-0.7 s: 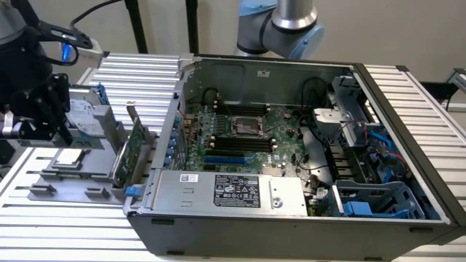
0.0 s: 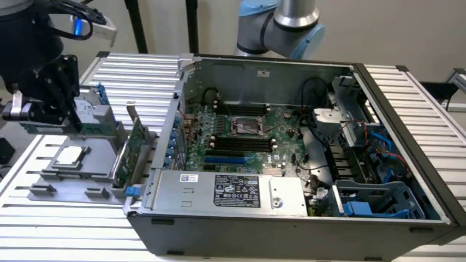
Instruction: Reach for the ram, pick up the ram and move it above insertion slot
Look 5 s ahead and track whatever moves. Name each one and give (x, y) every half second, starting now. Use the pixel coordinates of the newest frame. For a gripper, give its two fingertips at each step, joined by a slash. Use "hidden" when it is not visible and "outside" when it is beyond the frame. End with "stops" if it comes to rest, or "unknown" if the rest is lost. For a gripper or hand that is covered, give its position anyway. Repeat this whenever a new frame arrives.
green RAM stick: (69, 129) (81, 123) (94, 120) (109, 120) (125, 120) (141, 119) (156, 119) (171, 119) (185, 117) (199, 115) (213, 114)
black robot gripper: (71, 131)/(74, 127) (82, 126)/(85, 121) (96, 122)/(99, 118) (112, 122)/(115, 118) (128, 122)/(130, 117) (144, 122)/(146, 117) (160, 122)/(162, 117) (175, 121)/(177, 116) (190, 119)/(191, 115) (204, 117)/(205, 113) (218, 116)/(219, 111)

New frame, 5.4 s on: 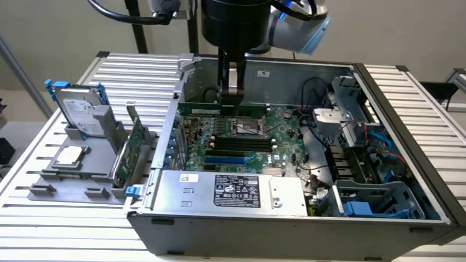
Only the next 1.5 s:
green RAM stick: (221, 111) (231, 108) (238, 105) (245, 103)
black robot gripper: (227, 113)/(228, 108) (237, 110)/(238, 105) (245, 107)/(246, 103) (251, 106)/(252, 101)

